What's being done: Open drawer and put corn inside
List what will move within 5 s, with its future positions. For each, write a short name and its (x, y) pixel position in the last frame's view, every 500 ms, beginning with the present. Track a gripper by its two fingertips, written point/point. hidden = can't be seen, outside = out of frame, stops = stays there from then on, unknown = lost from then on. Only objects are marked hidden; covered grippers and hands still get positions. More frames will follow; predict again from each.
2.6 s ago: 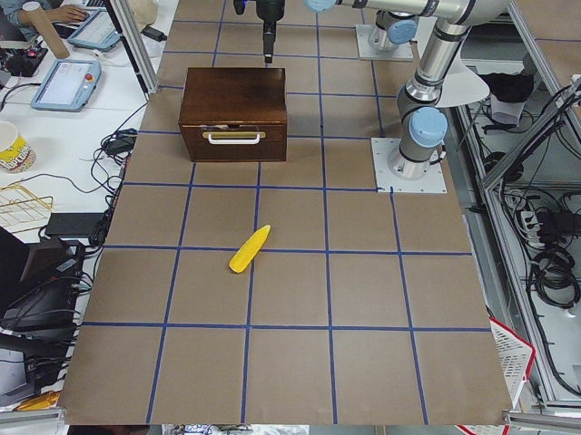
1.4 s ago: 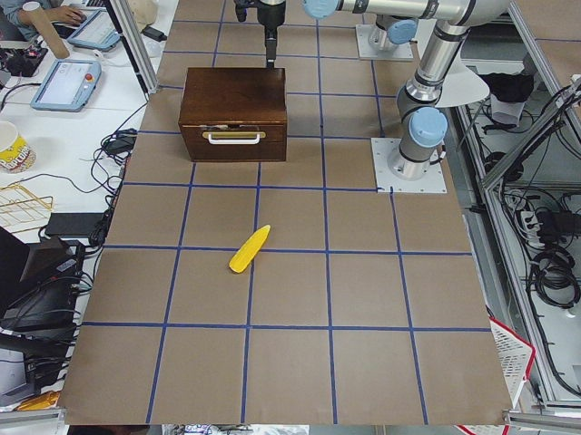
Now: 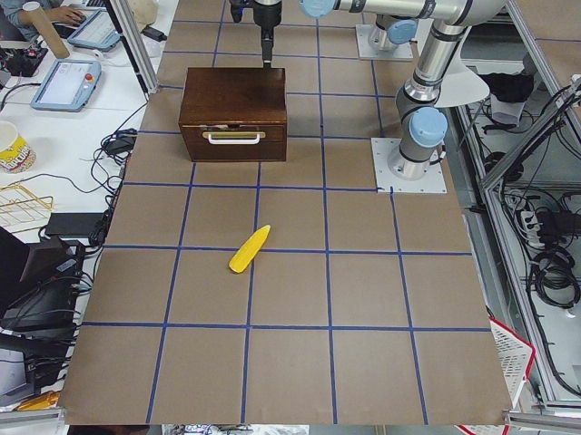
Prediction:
robot's left gripper: (266, 71)/(267, 53) (251, 101)/(251, 80) (238, 137)/(238, 113) (233, 155)/(232, 130) (234, 158)/(234, 133) (234, 160)/(235, 135) (235, 162)/(236, 137) (235, 164)/(236, 139) (236, 165)/(236, 140) stops

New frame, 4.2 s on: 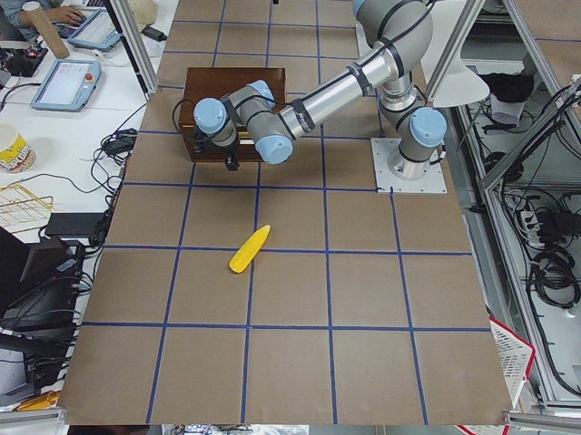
wooden drawer with white handle: (233, 134) (233, 134) (233, 134) (233, 136) (233, 139) (233, 141) (233, 144) (233, 147) stops
robot's left gripper: (237, 165)/(237, 140) (238, 167)/(238, 143) (235, 169)/(236, 144) (235, 170)/(235, 146) (234, 172)/(235, 148) (234, 179)/(235, 155) (235, 185)/(235, 160) (236, 191)/(235, 166) stops

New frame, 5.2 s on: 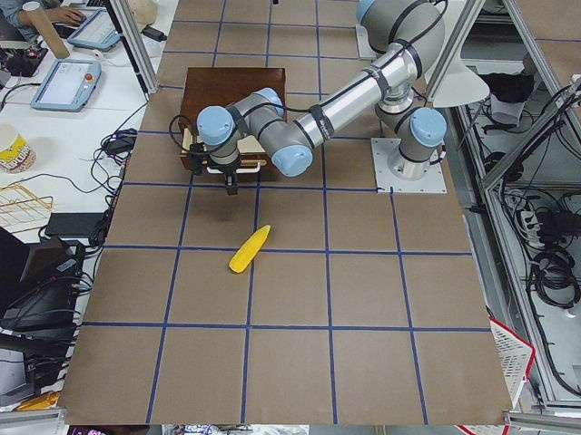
yellow corn cob: (250, 249) (250, 249) (250, 249) (250, 249) (250, 249) (249, 249) (249, 248) (248, 247) (247, 245) (246, 242) (244, 209)
robot's left gripper: (235, 191)/(233, 165) (239, 209)/(237, 184) (245, 235)/(241, 210) (248, 252)/(243, 228) (249, 257)/(243, 234) (253, 259)/(243, 236) (255, 258)/(245, 237) (252, 251)/(246, 241) (250, 249)/(247, 243) (248, 244)/(245, 239) (244, 224)/(242, 219)

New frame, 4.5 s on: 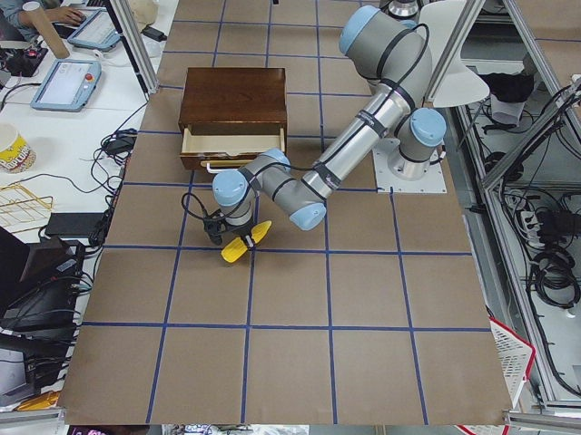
yellow corn cob: (246, 242) (244, 208) (241, 174) (240, 148) (242, 141) (243, 138) (244, 140) (249, 139) (254, 137) stops
robot's left gripper: (248, 244)/(245, 238) (244, 224)/(242, 219) (239, 184)/(239, 179) (241, 145)/(242, 140) (243, 139)/(244, 134) (243, 142)/(244, 137) (240, 146)/(243, 136) (239, 138)/(245, 117) (247, 117)/(251, 94) (254, 96)/(254, 74) (261, 74)/(262, 54)

